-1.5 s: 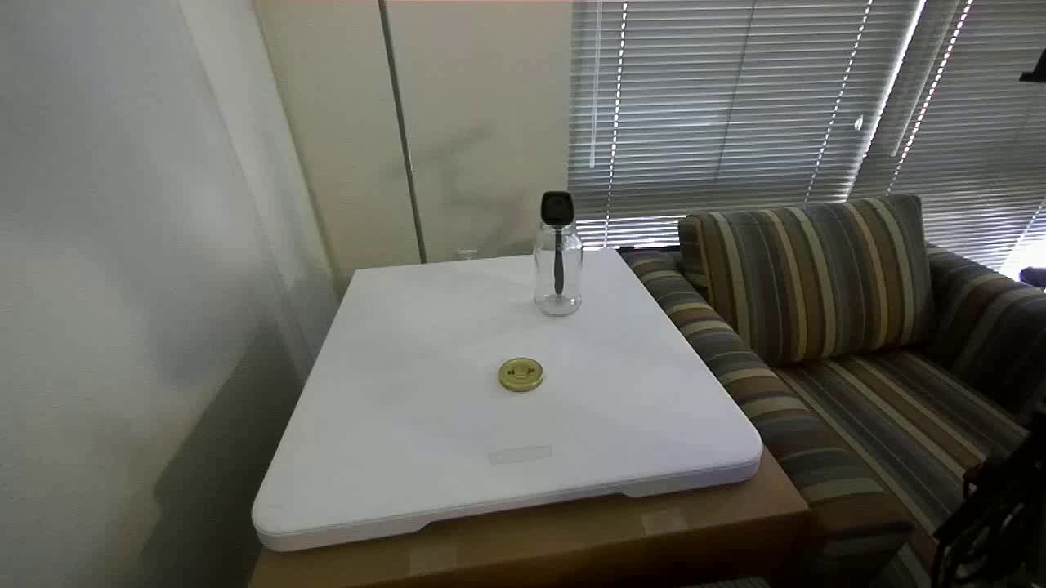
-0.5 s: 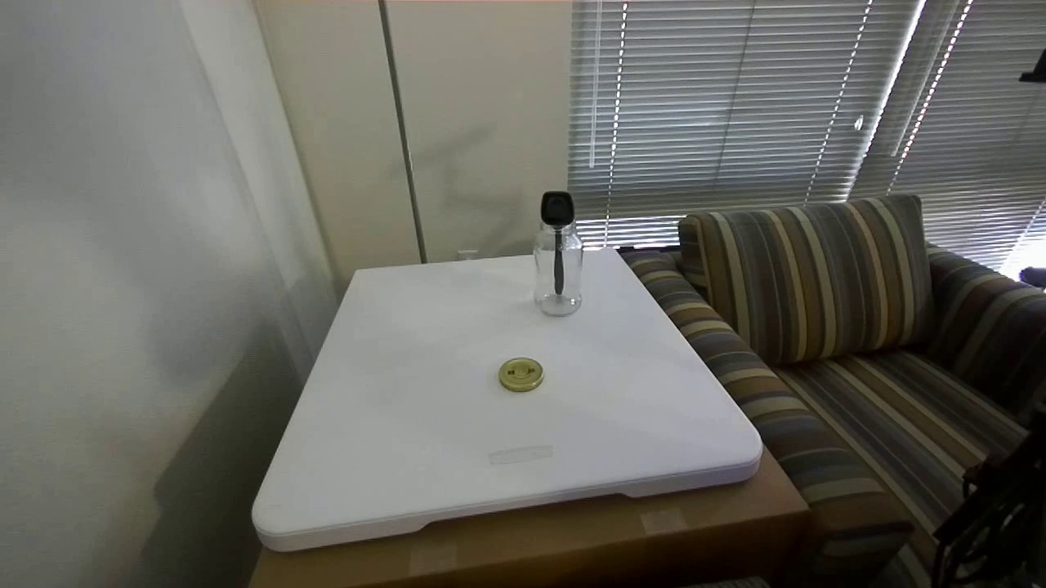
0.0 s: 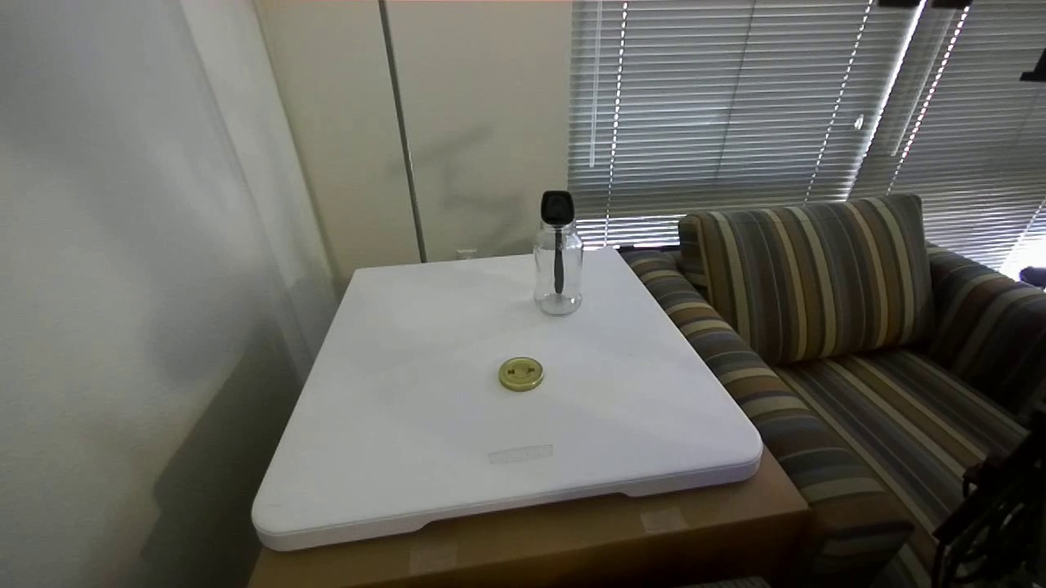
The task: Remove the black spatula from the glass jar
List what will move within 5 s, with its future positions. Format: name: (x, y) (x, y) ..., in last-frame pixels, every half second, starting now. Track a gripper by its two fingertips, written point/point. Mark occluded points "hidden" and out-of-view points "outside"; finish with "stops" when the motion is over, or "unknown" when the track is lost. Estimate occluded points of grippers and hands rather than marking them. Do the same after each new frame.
gripper: (944, 8)/(896, 5) (938, 1)/outside (879, 8)/(833, 16) (772, 67)/(738, 76) (767, 50)/(735, 59) (689, 80)/(667, 95) (639, 125)/(621, 142) (629, 130)/(613, 151) (608, 161)/(602, 193) (584, 164)/(576, 201) (573, 159)/(564, 197)

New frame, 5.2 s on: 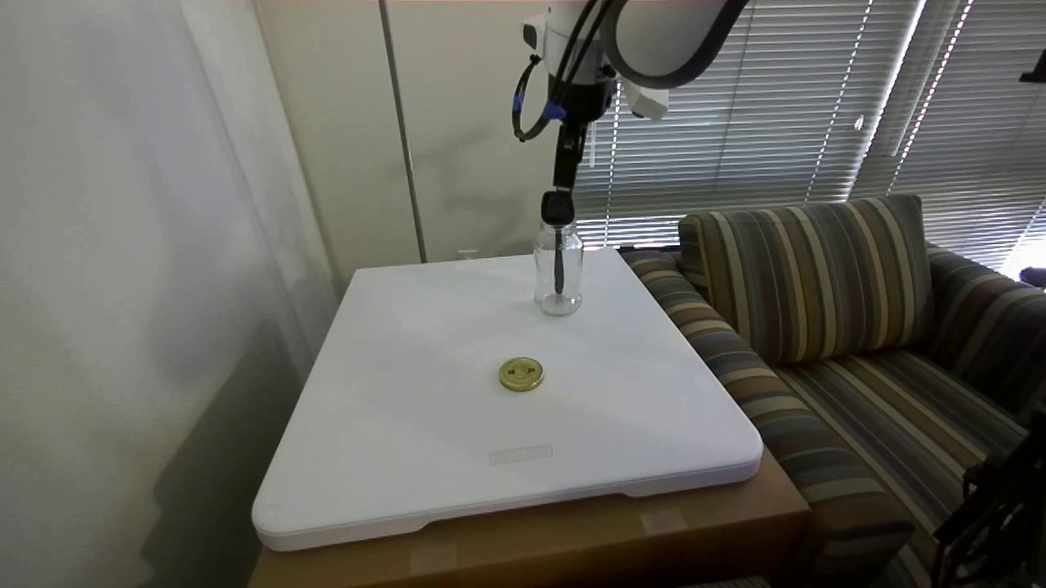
black spatula spoon: (557, 238) (557, 238) (557, 238) (557, 238) (557, 238) (557, 238) (557, 238) (557, 237) (556, 235) (554, 233) (550, 205)
gripper: (572, 159)/(563, 197) (556, 173)/(552, 212) (548, 185)/(546, 224) (552, 170)/(552, 211) (565, 174)/(566, 210) (560, 181)/(560, 214) (560, 192)/(560, 212) (558, 190)/(558, 197) (559, 188)/(559, 190) (560, 179)/(560, 180) (555, 153)/(555, 155)

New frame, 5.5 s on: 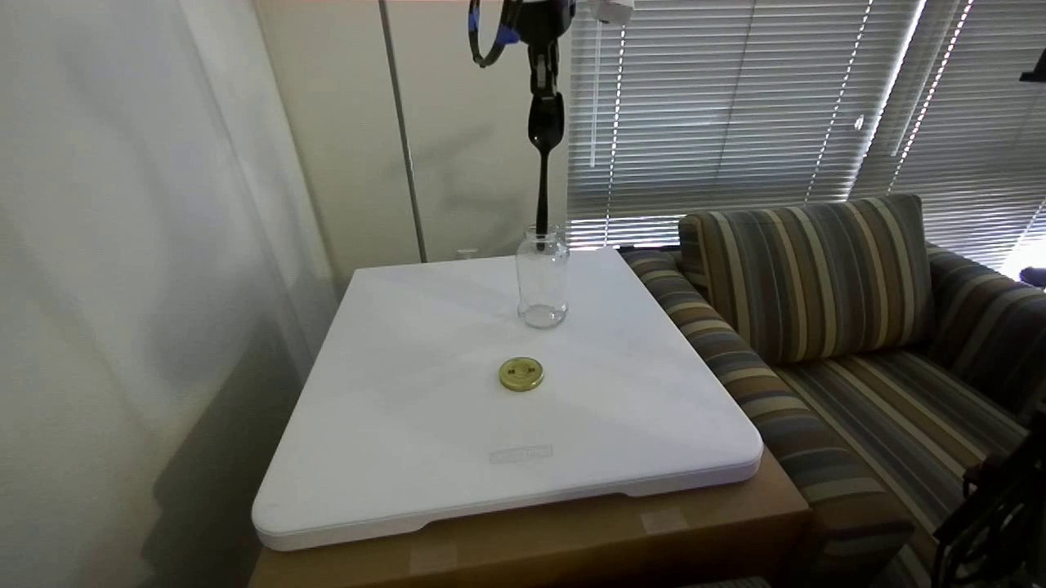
black spatula spoon: (544, 163) (554, 135) (547, 106) (494, 113) (454, 175) (438, 262) (444, 327) (447, 354) (439, 368) (436, 381) (421, 379)
gripper: (550, 103)/(550, 105) (560, 74)/(560, 76) (557, 41)/(557, 43) (509, 39)/(509, 41) (470, 101)/(470, 102) (449, 196)/(449, 197) (454, 261)/(455, 262) (453, 280)/(453, 281) (449, 295)/(450, 296) (452, 306)/(452, 307) (449, 304)/(449, 305)

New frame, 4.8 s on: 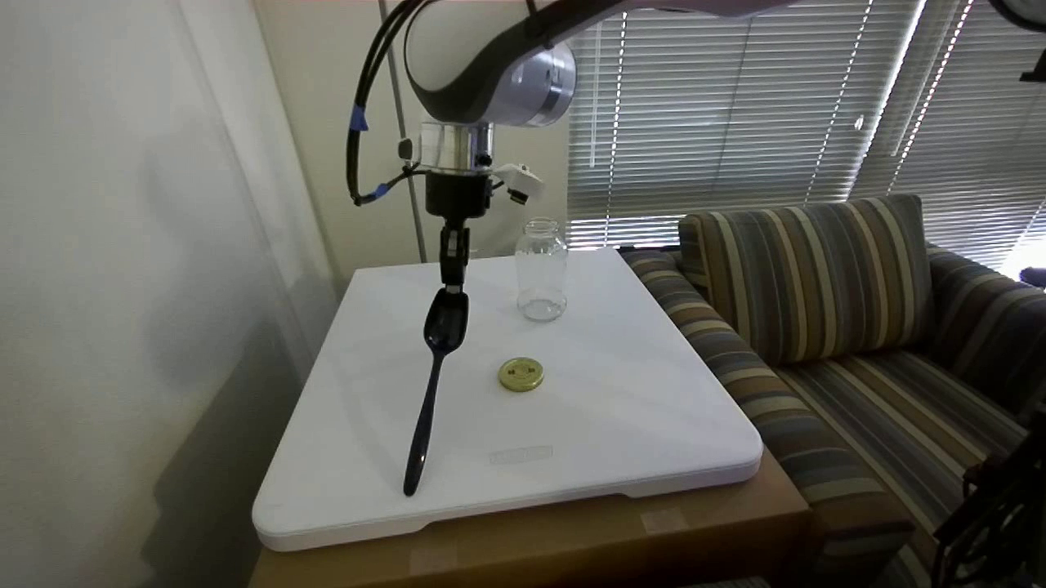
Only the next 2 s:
black spatula spoon: (433, 382) (401, 378) (355, 438) stops
gripper: (453, 306)/(452, 307) (442, 304)/(441, 306) (450, 306)/(427, 318) (486, 251)/(450, 270) (515, 180)/(488, 202)

